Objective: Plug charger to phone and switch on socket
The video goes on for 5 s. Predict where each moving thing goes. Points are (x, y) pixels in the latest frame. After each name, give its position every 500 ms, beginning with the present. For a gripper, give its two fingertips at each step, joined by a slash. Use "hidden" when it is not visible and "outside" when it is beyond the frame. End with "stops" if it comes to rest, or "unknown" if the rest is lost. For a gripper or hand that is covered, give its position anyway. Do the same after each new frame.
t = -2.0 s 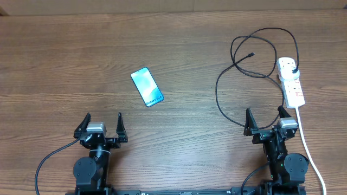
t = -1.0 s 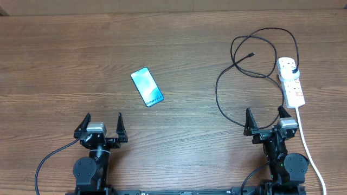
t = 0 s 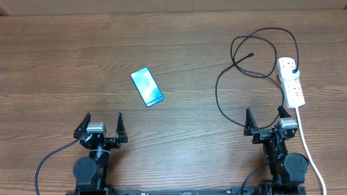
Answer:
robot's left gripper: (90, 115)/(119, 114) (90, 115)/(119, 114) (90, 115)/(119, 114) (90, 115)/(119, 114) (90, 115)/(119, 114) (90, 115)/(119, 114) (90, 115)/(119, 114) (90, 115)/(119, 114) (90, 115)/(119, 114) (91, 117)/(120, 116) (90, 106)/(119, 104)

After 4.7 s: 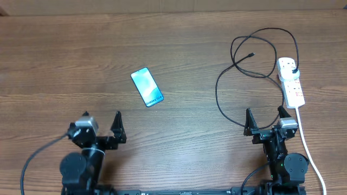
robot's left gripper: (88, 114)/(118, 112) (89, 102)/(119, 99) (108, 99)/(134, 97) (114, 104)/(137, 99) (113, 105)/(137, 99) (111, 91)/(140, 85) (115, 85)/(144, 79) (117, 83)/(145, 76) (117, 85)/(145, 76) (118, 85)/(145, 76) (117, 82)/(144, 71)

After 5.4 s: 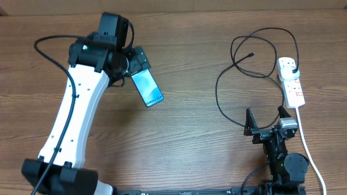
blue-screen smartphone: (147, 87) (147, 87) (147, 87) (147, 87) (147, 87) (146, 88) (146, 89) (146, 80) (145, 75) (145, 76) (152, 79)
robot's left gripper: (116, 77)/(142, 63) (129, 82)/(152, 69) (133, 83)/(155, 71) (133, 82)/(155, 69) (137, 93)/(158, 82) (139, 94)/(155, 86) (139, 94)/(155, 88) (138, 83)/(155, 78) (137, 79)/(155, 73) (136, 80)/(154, 75) (142, 86)/(161, 80)

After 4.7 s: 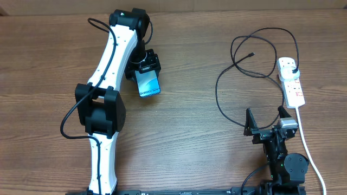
blue-screen smartphone: (146, 77) (156, 81) (164, 80) (167, 80) (169, 80) (171, 81) (170, 80) (169, 79) stops
robot's left gripper: (138, 81)/(156, 76) (149, 86)/(167, 80) (157, 86)/(173, 78) (159, 85)/(176, 77) (160, 85)/(177, 77) (163, 86)/(180, 77) (163, 86)/(180, 77) (161, 83)/(177, 73) stops
robot's right gripper: (248, 111)/(278, 107) (248, 111)/(278, 107) (248, 111)/(278, 107) (248, 111)/(278, 107) (248, 111)/(278, 107) (248, 111)/(278, 107) (248, 111)/(278, 107) (239, 115)/(259, 110) (238, 115)/(249, 115) (231, 108)/(240, 114) (198, 122)/(212, 129)

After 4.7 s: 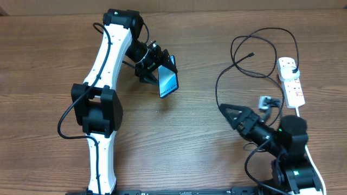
blue-screen smartphone: (168, 77) (168, 77) (168, 77) (168, 77) (168, 76) (171, 79) (177, 82) (179, 85) (188, 83) (195, 80) (191, 87)
robot's left gripper: (161, 83)/(176, 72) (161, 83)/(176, 72) (161, 83)/(176, 72) (162, 83)/(176, 71) (162, 83)/(176, 71) (166, 86)/(181, 75) (169, 88)/(185, 77) (163, 87)/(184, 72) (128, 58)/(138, 38) (76, 88)/(108, 81) (134, 103)/(138, 82)
robot's right gripper: (218, 110)/(228, 117) (194, 119)/(208, 124) (192, 109)/(209, 111) (167, 99)/(189, 100) (162, 87)/(180, 93) (164, 80)/(176, 85) (173, 83)/(178, 85) (176, 90)/(177, 91) (194, 88)/(194, 88) (199, 83)/(199, 83) (193, 91)/(193, 91)

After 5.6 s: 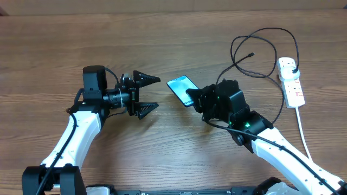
blue-screen smartphone: (185, 91) (177, 91) (169, 91) (165, 94) (167, 104) (167, 109) (166, 108) (166, 108) (166, 108) (156, 103) (132, 91)
black charger cable: (258, 73) (258, 73) (258, 73) (258, 73) (258, 73) (258, 73) (258, 73) (258, 73) (258, 74) (256, 77) (251, 84)
robot's left gripper: (157, 104)/(159, 79) (163, 94)/(164, 76) (165, 88)/(166, 82) (166, 87)/(166, 87) (166, 104)/(166, 104) (166, 104)/(166, 104) (165, 104)/(165, 104) (165, 104)/(165, 103) (164, 103)/(164, 103) (163, 98)/(163, 98) (132, 85)/(132, 84)
robot's right gripper: (188, 95)/(188, 95) (171, 99)/(171, 99) (170, 96)/(170, 96) (170, 99)/(172, 107) (197, 106)/(208, 129) (226, 75)/(240, 91) (241, 55)/(251, 64) (242, 57)/(250, 65) (239, 63)/(240, 64) (239, 62)/(239, 63) (207, 95)/(207, 95)

